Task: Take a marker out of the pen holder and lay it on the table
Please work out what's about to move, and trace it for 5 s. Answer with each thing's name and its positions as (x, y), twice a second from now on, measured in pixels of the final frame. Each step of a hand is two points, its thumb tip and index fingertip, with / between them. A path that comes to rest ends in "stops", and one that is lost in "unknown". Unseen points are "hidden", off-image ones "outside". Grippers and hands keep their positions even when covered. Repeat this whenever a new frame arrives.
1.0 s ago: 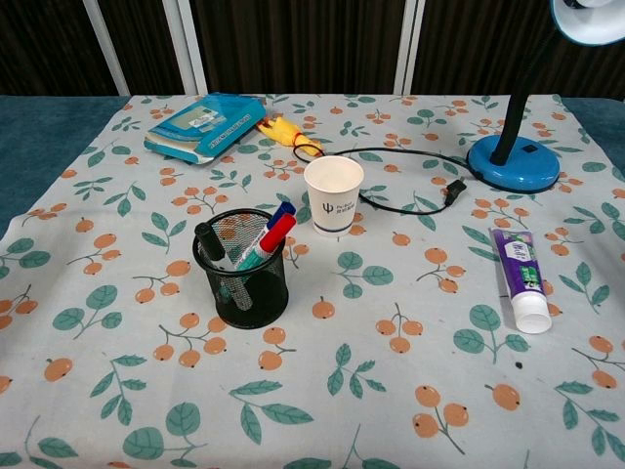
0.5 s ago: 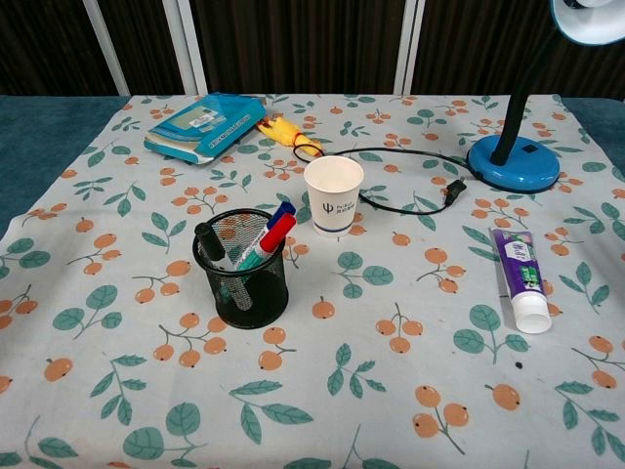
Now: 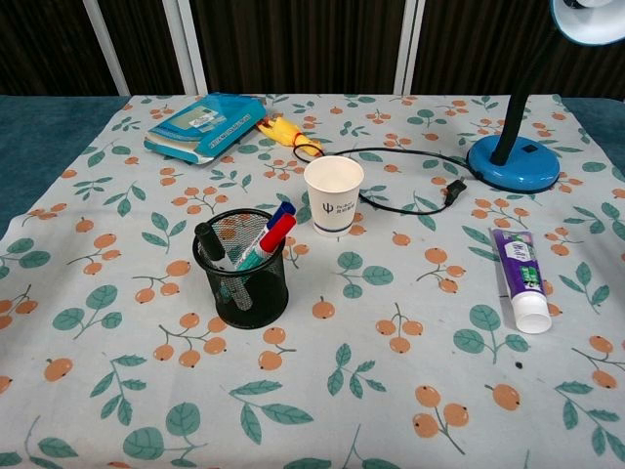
white marker with black cap: (225, 267) (225, 267) (225, 267) (225, 267) (225, 267) (225, 267) (226, 266) (226, 264) (224, 249) (173, 129) (61, 107)
robot hand with orange thumb tip: outside outside (67, 261)/(117, 197) (146, 246)/(185, 200) (186, 261)/(208, 230) (205, 267)/(227, 239) (211, 260)/(228, 240) (210, 255)/(223, 238) (203, 234)/(216, 219) (137, 107)/(153, 86) (24, 87)/(40, 72)

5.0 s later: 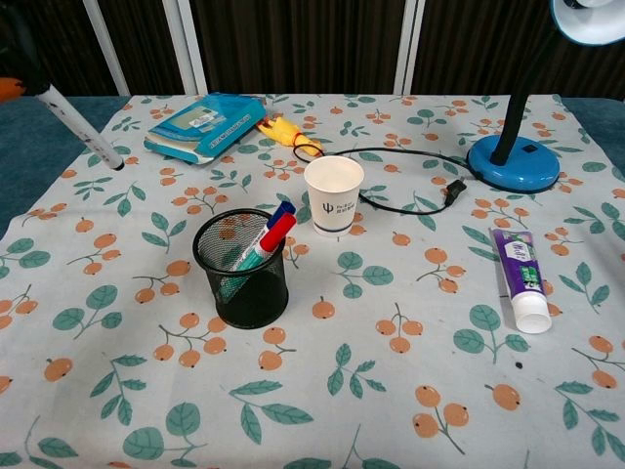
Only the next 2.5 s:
white marker with black cap: (61, 107) (105, 170) (137, 220) (151, 273) (153, 283) (153, 283)
robot hand with orange thumb tip: (24, 87)/(40, 72) (81, 153)/(91, 140) (134, 174)/(146, 153) (180, 154)/(203, 108) outside outside

